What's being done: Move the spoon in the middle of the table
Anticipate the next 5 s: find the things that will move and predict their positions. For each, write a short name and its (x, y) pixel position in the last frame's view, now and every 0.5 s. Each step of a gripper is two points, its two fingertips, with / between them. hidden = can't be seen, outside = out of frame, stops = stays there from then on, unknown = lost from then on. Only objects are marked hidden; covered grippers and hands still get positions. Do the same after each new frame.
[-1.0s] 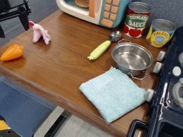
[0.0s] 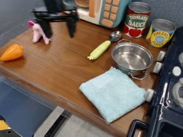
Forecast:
spoon with yellow-green handle: (104, 46) (104, 46) (104, 46) (104, 46) (101, 46) (94, 45) (80, 38) (67, 39) (63, 52) (55, 59) (43, 62)
black robot gripper: (49, 37)/(72, 37) (73, 46)/(95, 48) (80, 51)/(101, 53) (87, 53)/(104, 56) (90, 54)/(101, 56) (84, 53)/(94, 55) (72, 48)/(83, 48) (65, 52)/(78, 48) (68, 66)/(78, 58) (62, 72)/(72, 63) (52, 73)/(60, 64)

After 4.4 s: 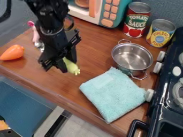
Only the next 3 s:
spoon with yellow-green handle: (58, 59) (46, 61) (34, 64) (27, 63) (27, 53) (44, 51) (60, 46)
orange toy carrot: (13, 53) (13, 53) (13, 53) (13, 52) (19, 46) (37, 42) (53, 36)
pink plush toy: (40, 33) (40, 33) (40, 33) (40, 33) (40, 33) (40, 31) (43, 29)
black robot gripper: (65, 72)/(74, 63) (54, 72)/(63, 64) (43, 73)/(51, 65) (37, 71)/(44, 63) (37, 61)/(43, 53) (52, 59)/(59, 53) (67, 54)/(74, 48)

